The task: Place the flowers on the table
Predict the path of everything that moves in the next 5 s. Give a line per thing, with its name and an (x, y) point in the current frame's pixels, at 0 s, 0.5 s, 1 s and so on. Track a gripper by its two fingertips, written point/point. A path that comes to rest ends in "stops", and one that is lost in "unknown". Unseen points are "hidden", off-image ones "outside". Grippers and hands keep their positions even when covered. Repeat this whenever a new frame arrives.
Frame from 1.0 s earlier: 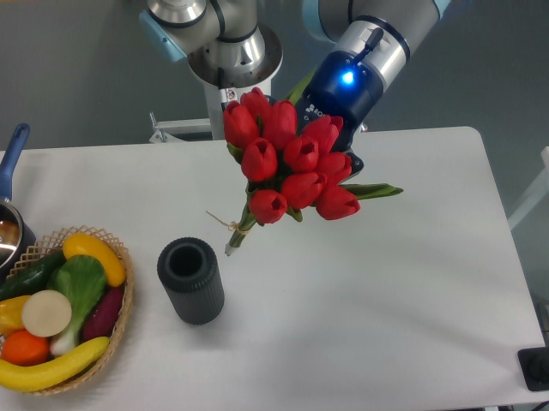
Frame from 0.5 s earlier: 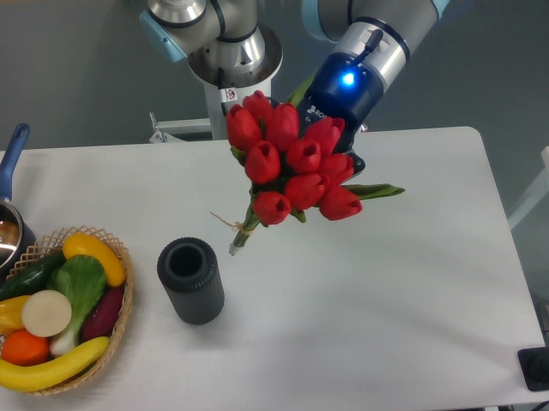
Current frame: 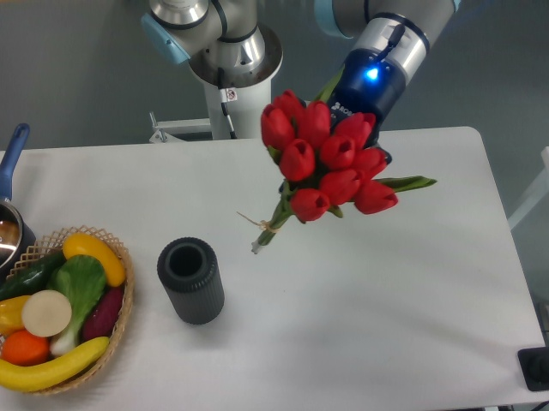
bouquet of red tulips: (326, 163) (367, 158) (379, 175) (398, 202) (377, 236) (381, 272) (377, 296) (362, 312) (353, 325) stops
gripper: (308, 208)/(282, 191) (349, 202)/(322, 188) (362, 213)/(335, 202) (400, 221)/(374, 216) (396, 238)/(373, 233) (408, 263)/(389, 256) (404, 282)/(387, 274) (385, 299)/(370, 289) (381, 313)/(354, 295) (391, 336)/(338, 322) (450, 281)/(389, 265)

